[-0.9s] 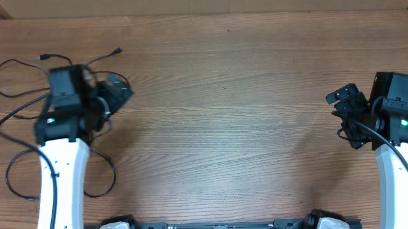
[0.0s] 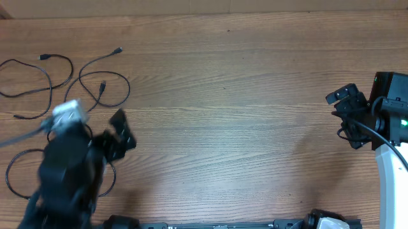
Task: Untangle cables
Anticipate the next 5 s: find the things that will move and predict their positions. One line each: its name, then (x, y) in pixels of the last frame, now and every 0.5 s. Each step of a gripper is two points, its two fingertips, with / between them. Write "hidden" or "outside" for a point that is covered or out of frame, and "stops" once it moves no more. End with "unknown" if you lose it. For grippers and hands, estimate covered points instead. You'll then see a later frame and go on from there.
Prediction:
robot's left gripper: (83, 125)/(122, 111) (75, 169)/(115, 156) (75, 179)/(114, 164) (81, 166)/(118, 156) (103, 135)/(138, 134) (111, 133)/(146, 135) stops
robot's right gripper: (330, 98)/(347, 128) (330, 98)/(347, 128) (330, 98)/(347, 128) (330, 98)/(347, 128) (330, 98)/(347, 128) (330, 98)/(347, 128) (330, 98)/(347, 128) (330, 98)/(347, 128) (330, 98)/(347, 128) (333, 97)/(350, 128) (344, 106)/(360, 132)

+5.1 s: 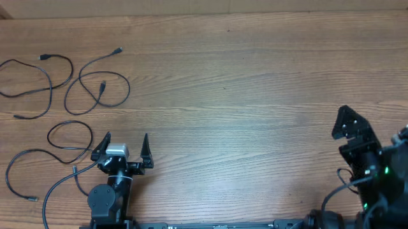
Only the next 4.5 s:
robot's right gripper: (343, 110)/(359, 133) (362, 110)/(378, 116) (337, 118)/(352, 124) (311, 121)/(326, 127) (303, 124)/(322, 130) (296, 127)/(331, 126) stops

